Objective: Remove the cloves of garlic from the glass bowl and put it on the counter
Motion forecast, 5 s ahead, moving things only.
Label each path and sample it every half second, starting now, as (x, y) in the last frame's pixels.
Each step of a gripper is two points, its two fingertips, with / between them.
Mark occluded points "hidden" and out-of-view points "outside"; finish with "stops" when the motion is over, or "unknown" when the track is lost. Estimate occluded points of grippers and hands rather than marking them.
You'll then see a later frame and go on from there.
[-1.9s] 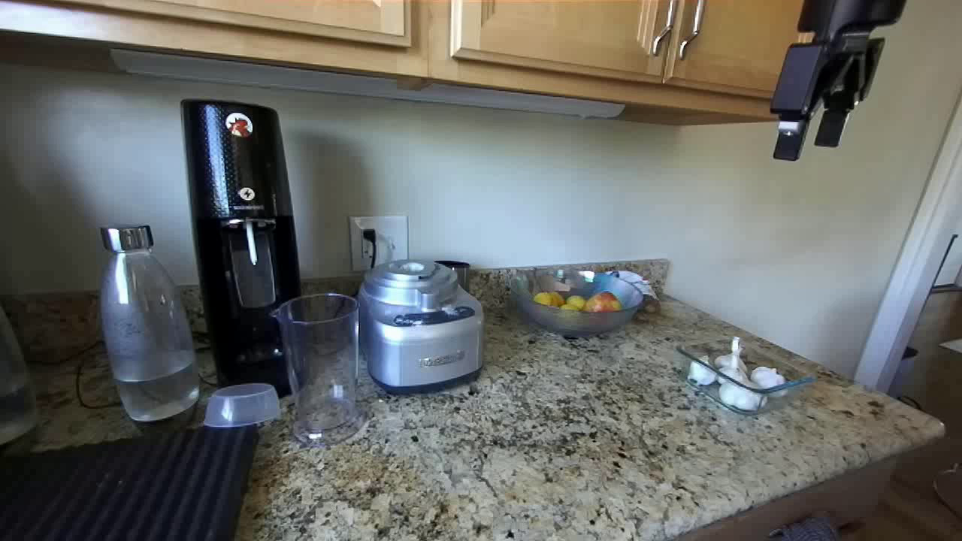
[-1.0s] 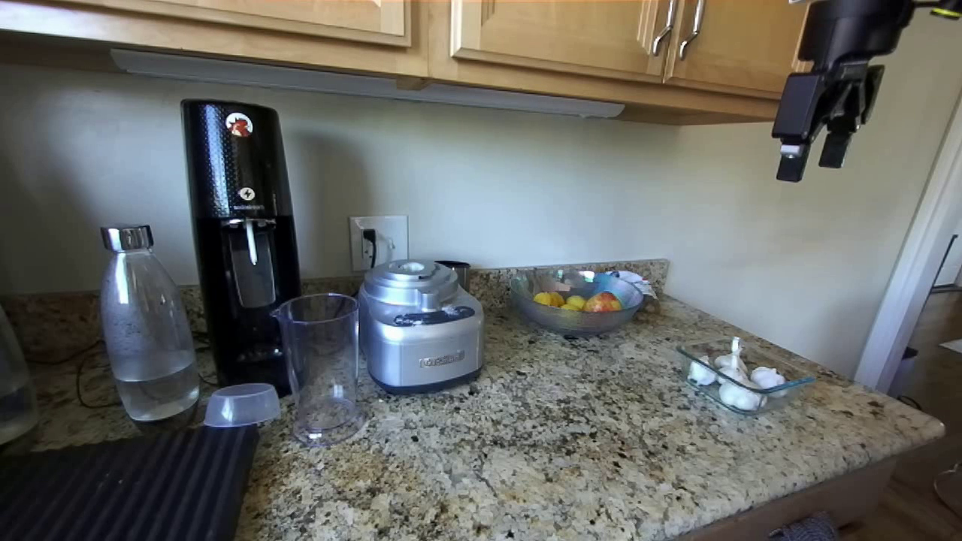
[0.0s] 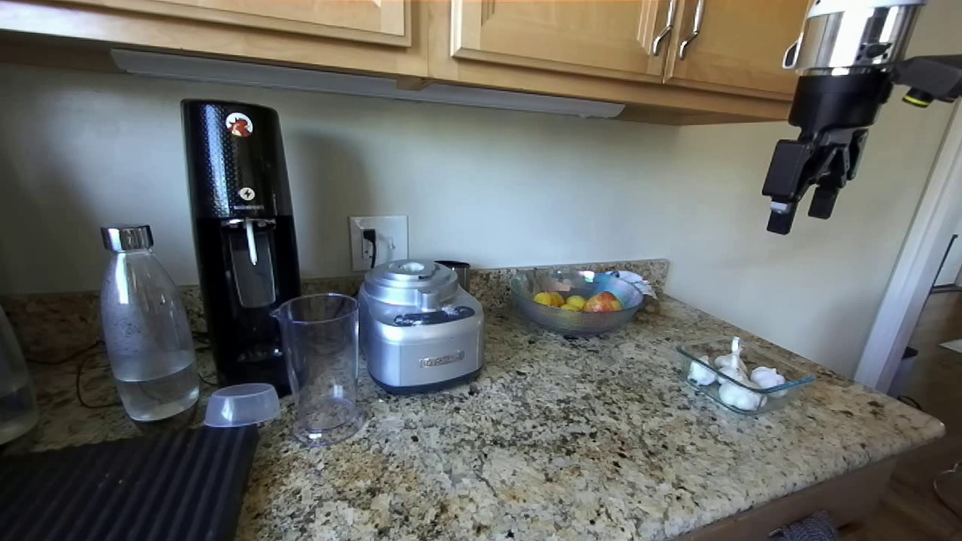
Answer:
gripper: (815, 216)/(777, 230) (811, 246)/(770, 255) (802, 288)/(760, 298) (803, 310)/(756, 319) (803, 311)/(755, 319) (800, 329)/(750, 338) (786, 350)/(735, 355) (772, 358)/(722, 360) (754, 361)/(710, 363) (740, 366)/(718, 367) (736, 362)/(726, 362)

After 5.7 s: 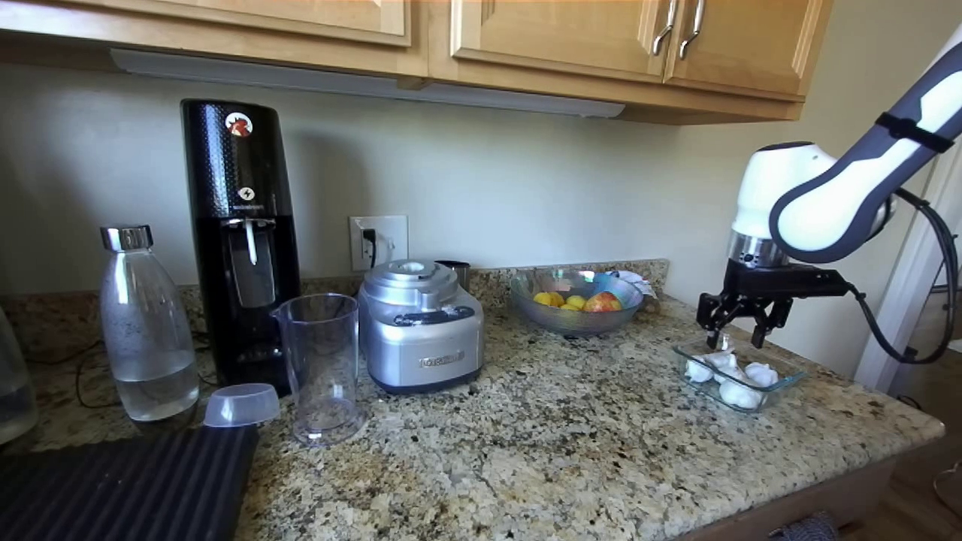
gripper: (754, 345)/(713, 346) (761, 356)/(715, 356) (753, 359)/(720, 358) (752, 363)/(720, 362) (738, 366)/(729, 366) (733, 362)/(729, 362) (733, 347)/(729, 347) (738, 327)/(728, 327) (765, 342)/(731, 343) (779, 359)/(730, 361) (779, 373)/(726, 372)

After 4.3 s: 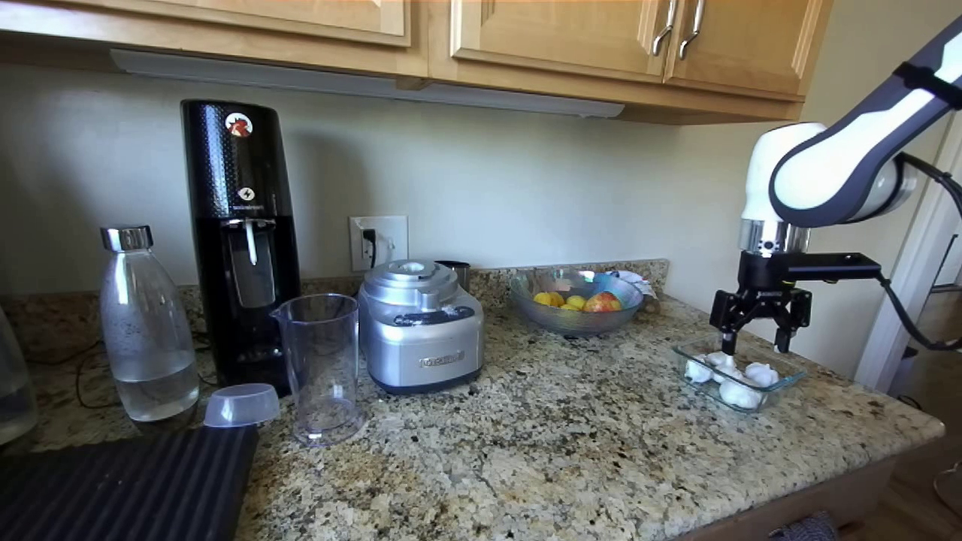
gripper: (778, 351)/(730, 354) (777, 368)/(725, 368) (779, 378)/(725, 376) (774, 383)/(719, 378) (767, 392)/(714, 387) (751, 393)/(719, 388) (740, 388)/(734, 387) (734, 366)/(730, 366) (726, 346)/(722, 345) (704, 323)/(700, 322) (730, 329)/(703, 325)

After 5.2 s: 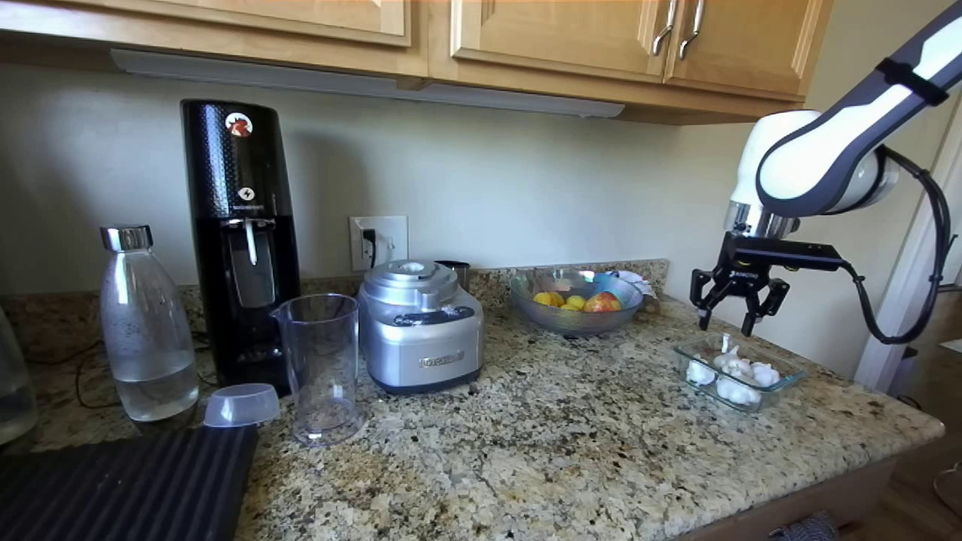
white garlic bulb: (737, 368) (737, 368) (737, 368) (737, 368) (737, 368) (737, 368) (737, 368) (735, 367) (709, 351) (684, 336) (654, 338)
gripper: (744, 334)/(705, 329) (766, 353)/(710, 344) (766, 357)/(710, 347) (765, 373)/(709, 359) (760, 372)/(708, 354) (767, 377)/(715, 359) (756, 381)/(724, 369) (752, 381)/(726, 371) (742, 362)/(717, 352) (712, 332)/(686, 322) (667, 341)/(641, 333)

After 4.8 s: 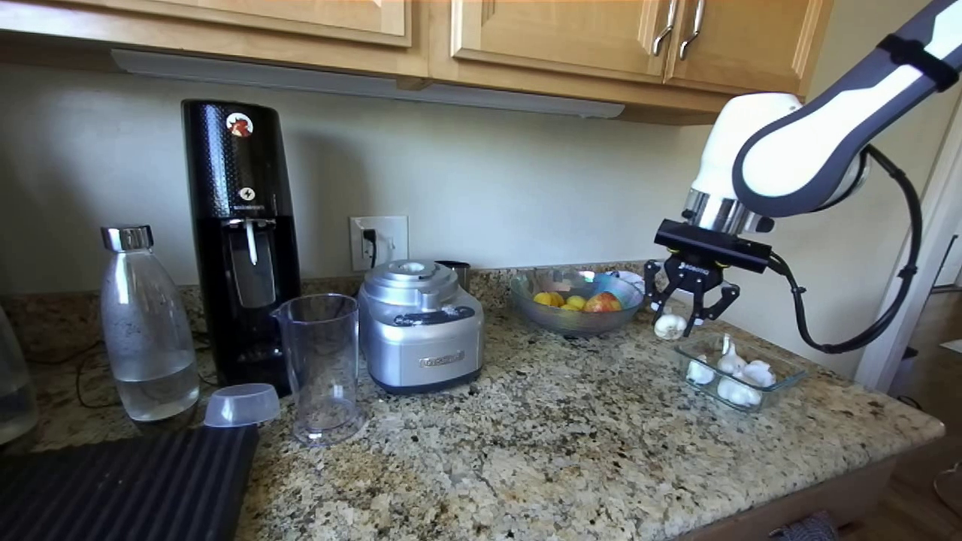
white garlic bulb: (669, 326) (634, 357) (617, 388) (627, 403) stops
gripper: (684, 333)/(658, 323) (645, 365)/(619, 359) (628, 385)/(600, 379) (659, 352)/(606, 344) (695, 320)/(642, 311) (735, 326)/(681, 317) (752, 350)/(698, 341) (753, 366)/(699, 356) (740, 374)/(690, 362) (738, 377)/(689, 365) (722, 380)/(695, 373)

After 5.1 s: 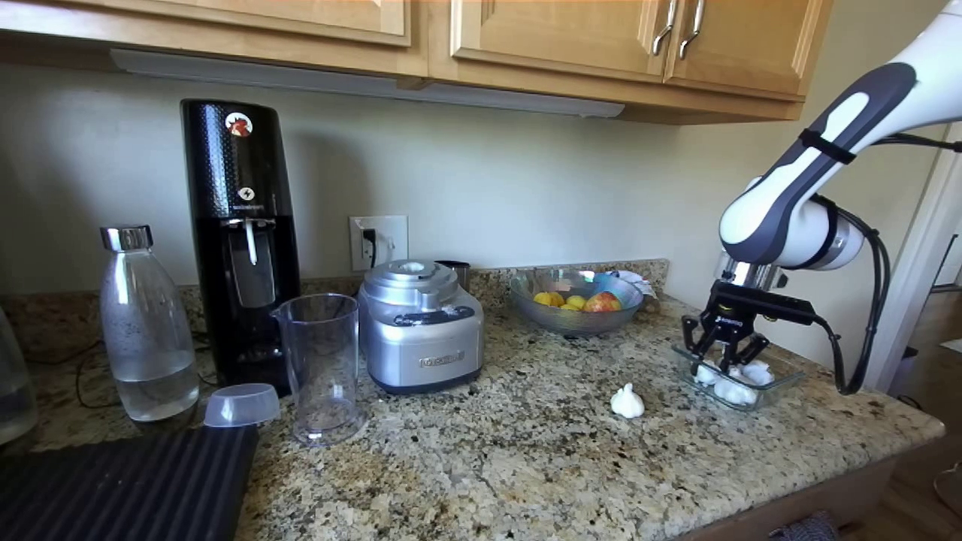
white garlic bulb: (709, 373) (710, 363) (714, 335) (689, 339) (660, 362) (646, 382) (642, 389) stops
gripper: (720, 380)/(697, 374) (719, 371)/(700, 365) (724, 341)/(705, 336) (700, 338)/(679, 335) (665, 365)/(645, 363) (653, 387)/(633, 386) (667, 352)/(625, 348) (716, 325)/(666, 322) (758, 334)/(704, 335) (786, 373)/(729, 374) (788, 376)/(731, 377)

